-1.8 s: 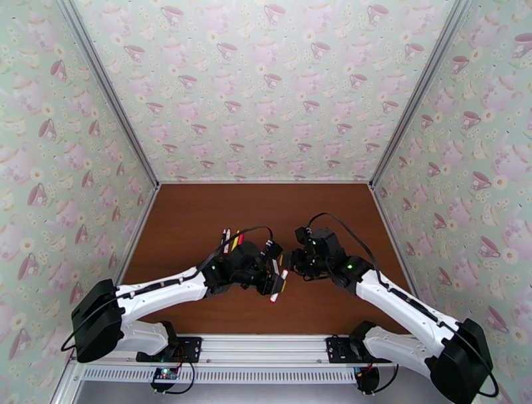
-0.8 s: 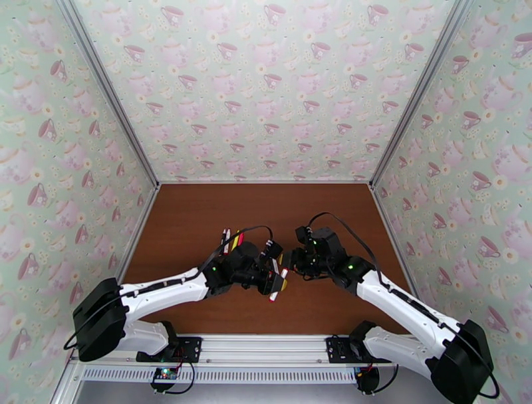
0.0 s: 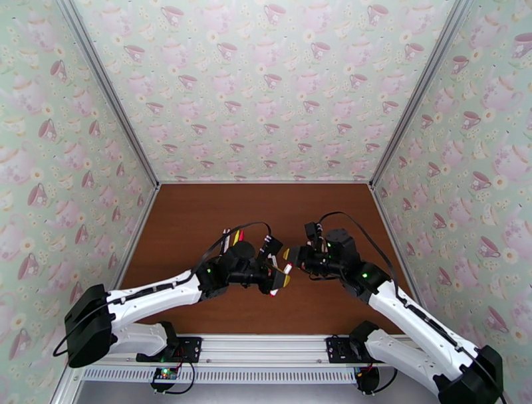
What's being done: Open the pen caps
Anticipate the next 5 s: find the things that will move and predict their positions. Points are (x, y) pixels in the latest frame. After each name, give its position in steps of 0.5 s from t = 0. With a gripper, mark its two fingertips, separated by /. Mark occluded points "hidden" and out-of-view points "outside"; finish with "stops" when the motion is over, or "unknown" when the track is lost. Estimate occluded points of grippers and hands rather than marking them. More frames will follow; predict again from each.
white marker with red end: (282, 278) (285, 276) (279, 282) (265, 273) (257, 267) (254, 264) (254, 265) (253, 266) (253, 267) (250, 259) (248, 245)
red pen cap: (293, 259) (299, 256) (305, 246) hidden hidden (314, 259) (313, 259) (311, 260) (310, 260) (308, 260) hidden
left gripper: (288, 281)/(283, 276) (291, 279)/(285, 272) (284, 284)/(279, 279) (270, 275)/(266, 271) (262, 268)/(257, 265) (258, 266)/(254, 263) (259, 267)/(254, 264) (259, 267)/(253, 265) (257, 268)/(252, 265) (255, 261)/(249, 259) (254, 250)/(246, 249)
right gripper: (285, 254)/(292, 261) (292, 252)/(298, 259) (299, 240)/(305, 247) (302, 247)/(307, 253) (308, 254)/(313, 258) (309, 256)/(316, 258) (307, 256)/(316, 257) (306, 255)/(315, 256) (305, 254)/(315, 256) (301, 253)/(312, 258) (298, 253)/(310, 262)

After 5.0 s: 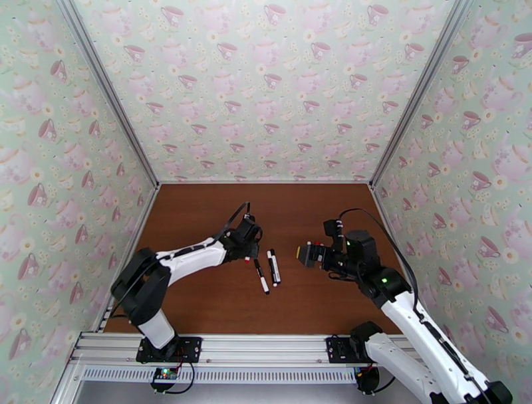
left gripper: (254, 250)/(246, 249) (254, 249)/(245, 246) (255, 248)/(244, 245) (257, 248)/(244, 245) (260, 255)/(247, 252) (264, 265)/(251, 262) (268, 275)/(254, 272) (269, 279)/(257, 277) (269, 280)/(258, 278) (268, 278)/(258, 277) (266, 277)/(258, 276)
right gripper: (298, 253)/(310, 262) (299, 255)/(312, 264) (299, 256)/(312, 264) (299, 256)/(312, 264) (300, 258)/(312, 266) (300, 261)/(313, 268) stops

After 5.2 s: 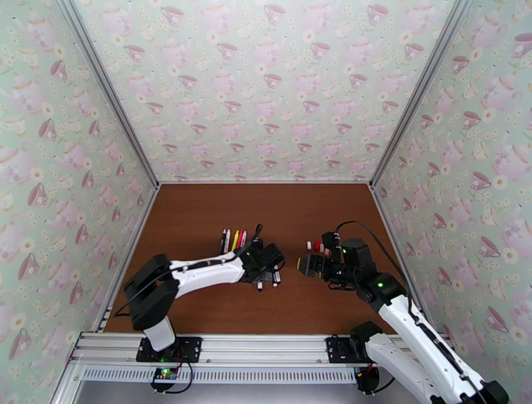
white marker with black end: (260, 277) (274, 274) (283, 276) (286, 278) (287, 278) (287, 278) (289, 278) (288, 278) (282, 278) (274, 276) (270, 275)
black pen cap: hidden (286, 254) (290, 257) (293, 260) (293, 260) (294, 259) (295, 260) (296, 260) (295, 259) hidden hidden
left gripper: (265, 277)/(258, 275) (277, 276)/(271, 273) (285, 278)/(280, 274) (288, 280)/(283, 276) (289, 281)/(284, 277) (294, 280)/(287, 274) (295, 281)/(289, 274) (296, 281)/(289, 274) (291, 280)/(285, 273) (281, 280)/(275, 273) (277, 279)/(270, 272)
right gripper: (298, 264)/(312, 271) (295, 257)/(310, 267) (290, 254)/(303, 265) (288, 255)/(298, 263) (288, 255)/(296, 262) (287, 255)/(295, 262) (290, 256)/(297, 262) (290, 256)/(297, 262) (291, 254)/(299, 261) (300, 254)/(307, 260) (309, 258)/(315, 262)

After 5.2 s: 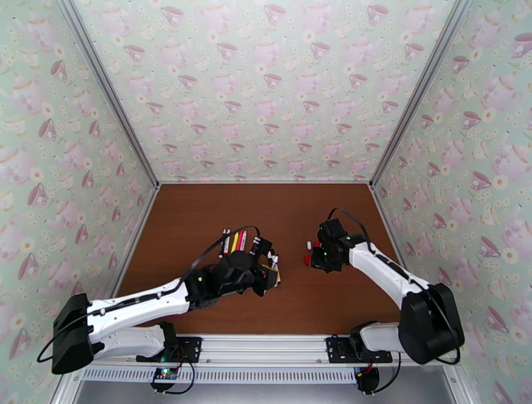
white marker with black end: (269, 274) (271, 274) (273, 274) (274, 274) (271, 269) (263, 258) (258, 251) (254, 244) stops
left gripper: (276, 278)/(269, 272) (277, 279)/(271, 273) (279, 278)/(273, 271) (280, 278)/(274, 271) (276, 272)/(270, 266) (268, 260)/(263, 257) (265, 254)/(258, 252) (262, 249)/(254, 246) (264, 249)/(254, 246) (266, 250)/(254, 247) (271, 255)/(257, 253)
right gripper: (313, 261)/(318, 264) (310, 259)/(318, 261) (308, 257)/(317, 259) (308, 256)/(317, 258) (308, 252)/(318, 255) (308, 248)/(318, 253) (304, 250)/(315, 257) (301, 253)/(313, 261) stops

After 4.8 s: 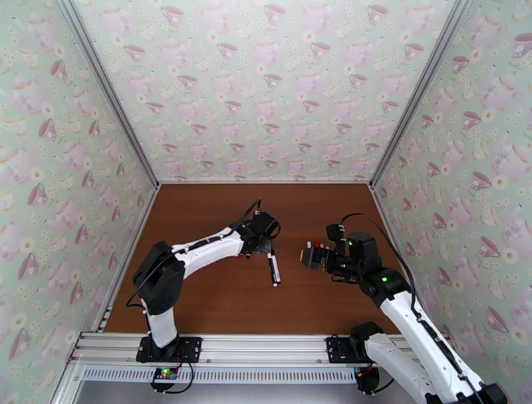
black marker with white ends: (273, 271) (273, 271) (273, 271) (270, 271) (265, 271) (263, 272) (268, 274) (283, 279) (290, 280) stops
white pen cap: (269, 254) hidden hidden hidden hidden hidden (274, 254) (292, 262) (299, 265) stops
left gripper: (268, 250)/(254, 247) (275, 263)/(263, 261) (276, 266)/(266, 265) (274, 268)/(265, 267) (270, 270)/(262, 268) (268, 271)/(261, 269) (272, 270)/(267, 267) (287, 275)/(282, 272) (294, 277)/(289, 273) stops
right gripper: (301, 256)/(313, 264) (301, 257)/(313, 265) (301, 258)/(313, 266) (301, 258)/(313, 266) (301, 259)/(313, 267) (301, 259)/(315, 268) (298, 255)/(318, 269) (294, 255)/(310, 269) (293, 256)/(307, 269) (294, 256)/(305, 267) (294, 256)/(303, 265)

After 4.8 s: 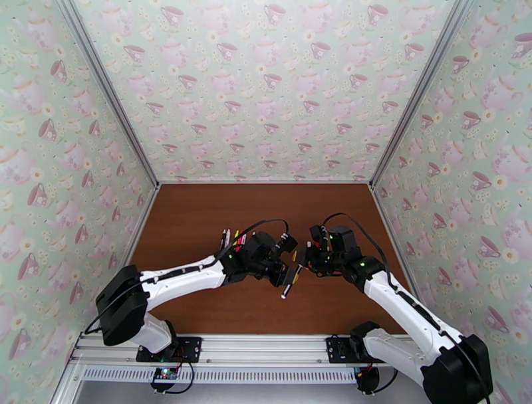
black marker with white ends: (293, 281) (292, 281) (292, 281) (293, 280) (291, 287) (286, 291) (275, 276) (274, 278) stops
white pen cap: (301, 264) (301, 264) (301, 264) (302, 263) (308, 251) (313, 239) hidden hidden (320, 260) stops
left gripper: (297, 278)/(292, 274) (300, 277)/(294, 271) (300, 278)/(294, 272) (301, 277)/(295, 272) (299, 287)/(293, 281) (294, 293)/(288, 285) (281, 276)/(275, 270) (280, 277)/(274, 272) stops
right gripper: (294, 256)/(303, 265) (294, 256)/(303, 264) (294, 257)/(303, 265) (295, 254)/(303, 263) (303, 246)/(310, 254) (312, 243)/(318, 248) (317, 255)/(323, 258) (316, 255)/(323, 258) stops

